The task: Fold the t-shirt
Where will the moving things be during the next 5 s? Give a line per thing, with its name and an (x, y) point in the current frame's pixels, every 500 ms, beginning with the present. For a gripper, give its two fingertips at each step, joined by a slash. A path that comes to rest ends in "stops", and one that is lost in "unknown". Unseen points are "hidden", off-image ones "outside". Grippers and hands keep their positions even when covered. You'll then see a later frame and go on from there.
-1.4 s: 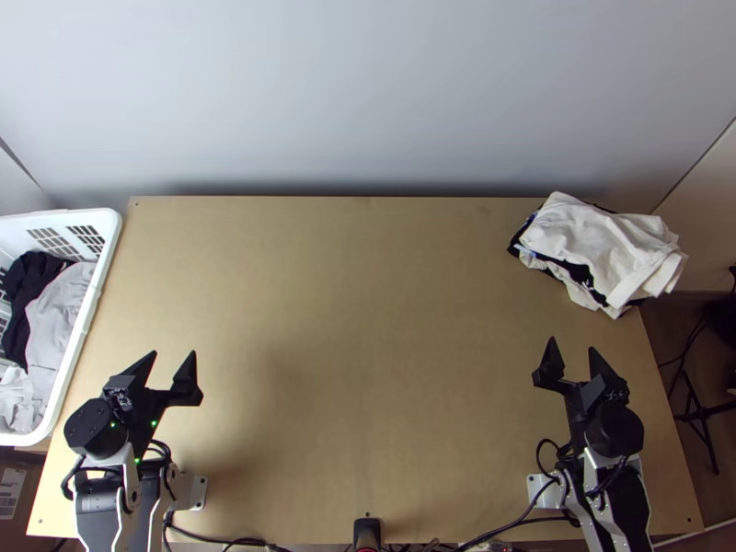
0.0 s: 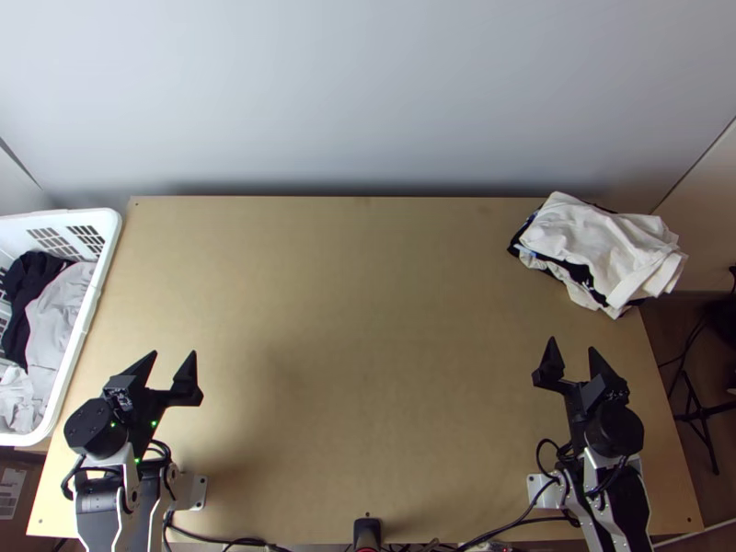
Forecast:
light grey t-shirt: (55, 324) (55, 324) (55, 324) (55, 324) (55, 324) (55, 324) (55, 324) (55, 324) (51, 324) (33, 322) (36, 284)
robot's left gripper: (157, 352)/(197, 353) (158, 355)/(197, 354) (124, 347)/(169, 342) (68, 324)/(112, 304) outside/(36, 296) outside/(14, 319) (14, 370)/(43, 346) (35, 374)/(50, 361) (28, 367)/(28, 367) outside outside
robot's right gripper: (549, 337)/(591, 348) (548, 334)/(588, 345) (591, 304)/(639, 321) (607, 272)/(662, 293) (577, 293)/(638, 295) (547, 311)/(600, 293) (531, 311)/(577, 286) (520, 303)/(567, 277) (519, 306)/(567, 279) (520, 299)/(570, 272) (529, 300)/(581, 273)

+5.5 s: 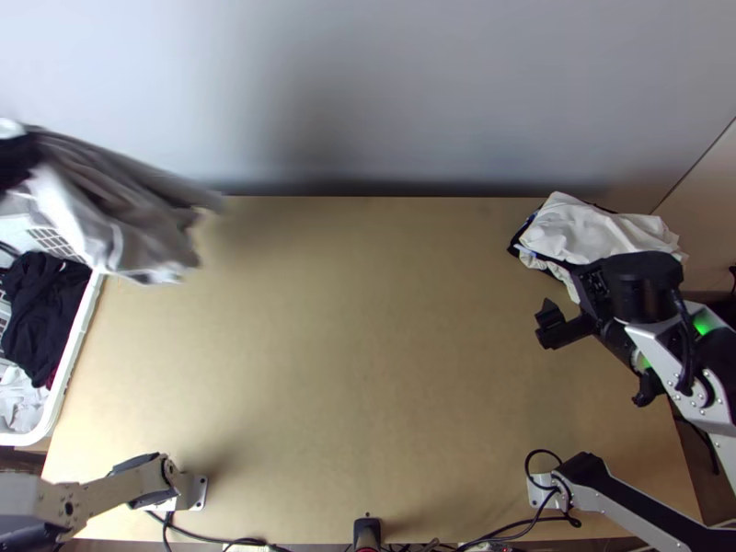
light grey t-shirt: (113, 207) (265, 297) (315, 354) (343, 367) (364, 381) (369, 386) (368, 386) (368, 386) (368, 386) (365, 378) (361, 370)
robot's left gripper: (46, 137)/(46, 137) (233, 233)/(233, 233) (327, 353)/(327, 353) (402, 374)/(402, 374) (444, 360)/(462, 399) (374, 333)/(394, 379) (299, 325)/(324, 362) (298, 325)/(324, 357) (306, 321)/(330, 351) (318, 333)/(324, 341) (320, 317)/(320, 317)
robot's right gripper: (543, 301)/(598, 275) (550, 302)/(606, 278) (554, 303)/(610, 281) (558, 306)/(615, 286) (552, 311)/(606, 294) (507, 332)/(550, 300) (433, 380)/(458, 339) (397, 415)/(413, 373) (386, 426)/(399, 386) (392, 406)/(394, 398) (397, 374)/(397, 374)

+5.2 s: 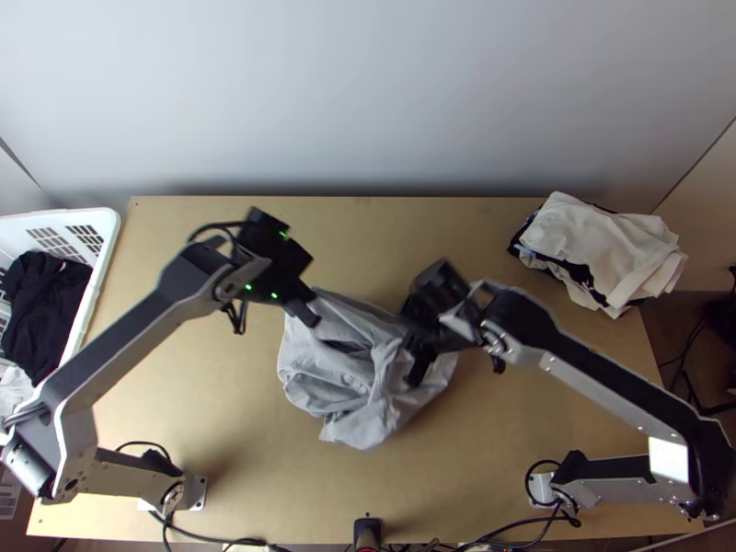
light grey t-shirt: (360, 367) (347, 326) (333, 285) (313, 233) (301, 184) (328, 178) (339, 257) (351, 336) (337, 319) (334, 307) (339, 298)
robot's left gripper: (312, 298)/(312, 298) (267, 236)/(267, 236) (177, 166)/(177, 166) (53, 92)/(53, 92) outside outside outside (36, 281)/(36, 281) (98, 243)/(98, 243) (153, 201)/(153, 201) (193, 178)/(193, 178)
robot's right gripper: (401, 347)/(401, 346) (426, 290)/(427, 289) (472, 238)/(472, 237) (530, 186)/(531, 185) (635, 108)/(637, 107) outside outside (658, 222)/(660, 221) (539, 216)/(540, 215) (482, 176)/(483, 176) (457, 162)/(458, 162)

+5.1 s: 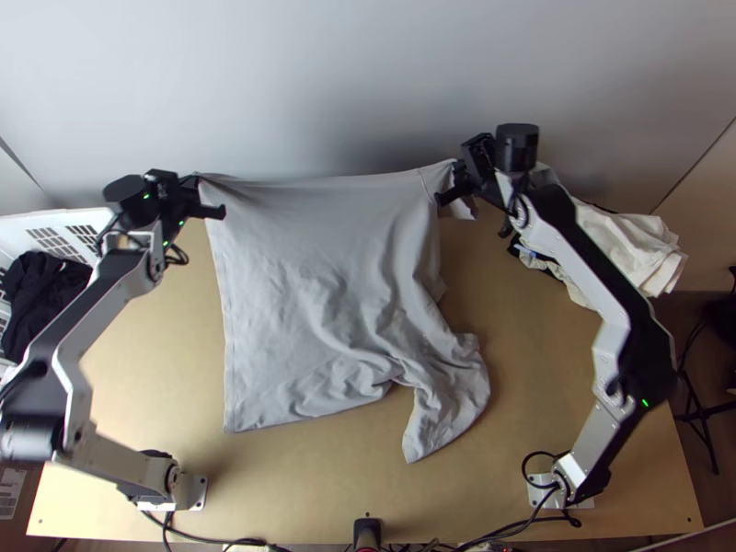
robot's left gripper: (196, 175)/(196, 175) (215, 175)/(215, 175) (232, 184)/(232, 184) (218, 193)/(248, 197) (204, 244)/(237, 250) (195, 323)/(226, 336) (196, 374)/(225, 389) (218, 393)/(229, 400) (227, 395)/(227, 395) (212, 375)/(212, 375) (203, 370)/(203, 370)
robot's right gripper: (454, 161)/(454, 161) (435, 175)/(435, 175) (425, 185)/(428, 183) (416, 177)/(449, 162) (436, 191)/(475, 175) (461, 253)/(503, 233) (469, 287)/(510, 266) (457, 320)/(494, 296) (453, 402)/(480, 370) (466, 422)/(490, 389) (460, 408)/(486, 380)

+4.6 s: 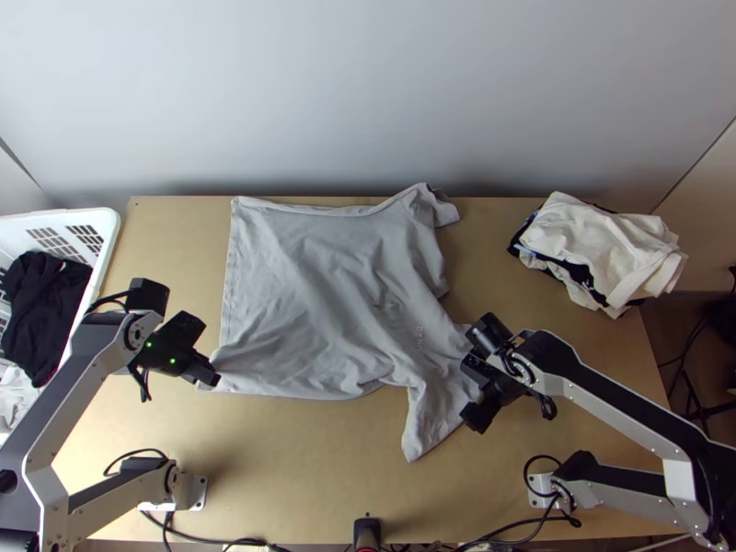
light grey t-shirt: (339, 309) (338, 311) (337, 315) (338, 328) (340, 349) stops
robot's left gripper: (211, 374)/(211, 374) (200, 370)/(200, 370) (184, 370)/(184, 370) (175, 390)/(175, 390) (167, 409)/(175, 415) (160, 325)/(186, 339) (190, 251)/(221, 261) (212, 227)/(241, 233) (225, 226)/(250, 231) (246, 232)/(247, 233) (247, 232)/(247, 232)
robot's right gripper: (468, 422)/(493, 390) (458, 402)/(481, 378) (472, 393)/(472, 392) (490, 421)/(490, 421) (491, 454)/(498, 440) (471, 404)/(492, 378) (451, 347)/(480, 321) (450, 337)/(480, 312) (455, 328)/(487, 307) (453, 305)/(485, 285) (452, 258)/(481, 242)

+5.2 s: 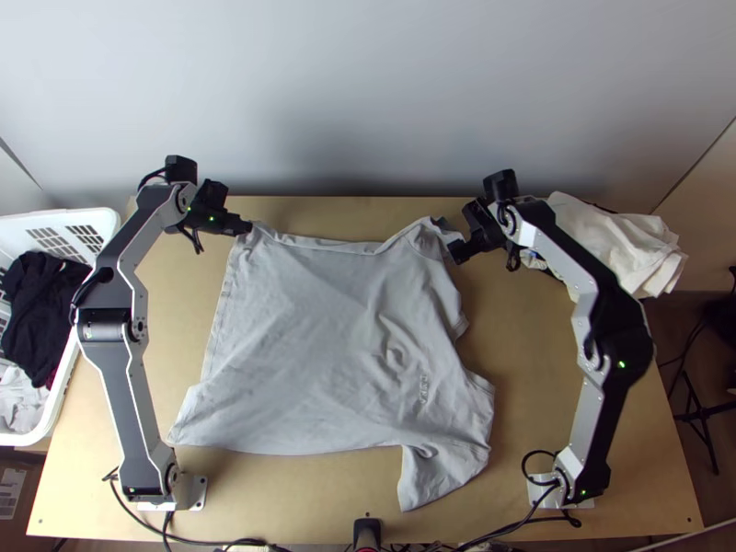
light grey t-shirt: (340, 353) (340, 353) (340, 352) (335, 339) (331, 321) (329, 315) (329, 319) (329, 324) (329, 329) (329, 338) (329, 342)
robot's left gripper: (246, 229)/(246, 229) (245, 228)/(245, 228) (241, 219)/(241, 219) (227, 200)/(227, 200) (218, 180)/(218, 180) (217, 184)/(217, 184) (217, 191)/(217, 191) (202, 217)/(202, 217) (196, 236)/(196, 236) (200, 259)/(200, 259) (200, 279)/(200, 279)
robot's right gripper: (452, 253)/(479, 239) (451, 241)/(464, 234) (455, 222)/(455, 221) (455, 173)/(455, 173) (456, 162)/(456, 162) (454, 176)/(454, 176) (453, 183)/(453, 183) (456, 211)/(456, 211) (465, 249)/(465, 249) (463, 272)/(463, 272) (456, 303)/(456, 303)

